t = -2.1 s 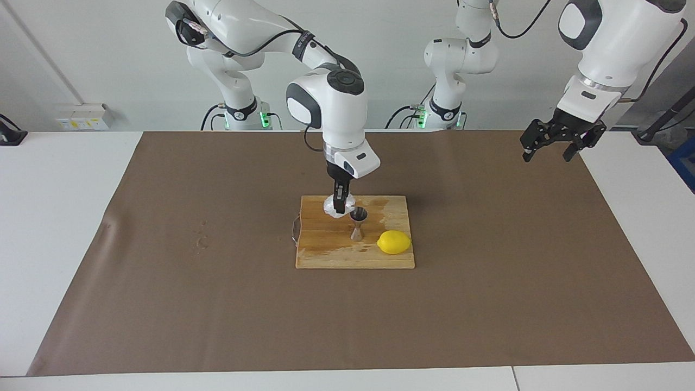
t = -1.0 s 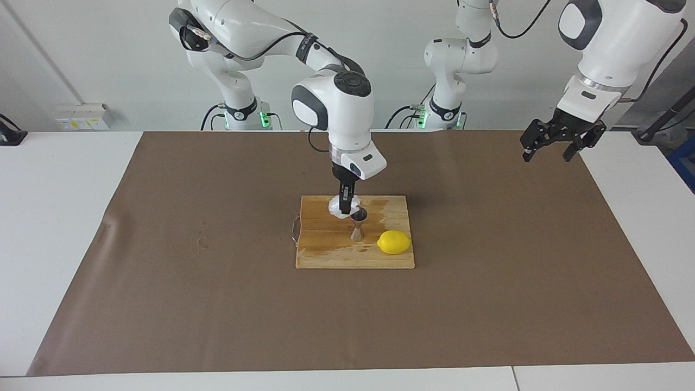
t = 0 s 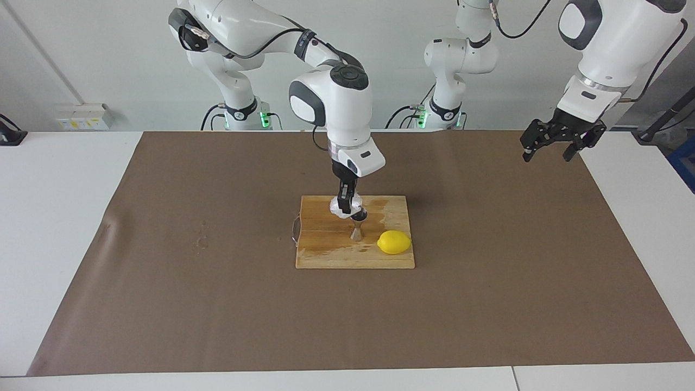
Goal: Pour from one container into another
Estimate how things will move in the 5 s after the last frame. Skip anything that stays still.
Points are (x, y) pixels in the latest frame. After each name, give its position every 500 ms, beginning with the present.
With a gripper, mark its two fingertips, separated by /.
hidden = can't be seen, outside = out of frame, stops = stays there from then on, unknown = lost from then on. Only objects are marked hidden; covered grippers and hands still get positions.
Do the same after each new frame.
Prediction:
small clear glass cup: (346, 206) (345, 198) (325, 207) (293, 216) (243, 223) (209, 227) (179, 230) (172, 231) (172, 232) (173, 234) (174, 239)
robot's right gripper: (347, 213)/(350, 199) (346, 205)/(351, 191) (323, 218)/(328, 202) (272, 230)/(278, 214) (226, 234)/(234, 218) (183, 232)/(190, 218) (173, 236)/(178, 222) (171, 238)/(176, 224) (173, 241)/(177, 226) stops

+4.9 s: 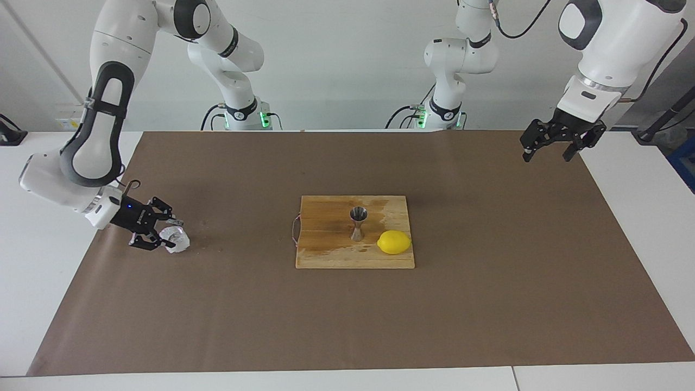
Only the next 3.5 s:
robot's right gripper: (174, 245)/(181, 226) (170, 249)/(180, 222) (149, 238)/(171, 209) (146, 233)/(183, 213) (131, 228)/(173, 224) (119, 178)/(161, 180) (113, 129)/(154, 133) (115, 121)/(155, 125)

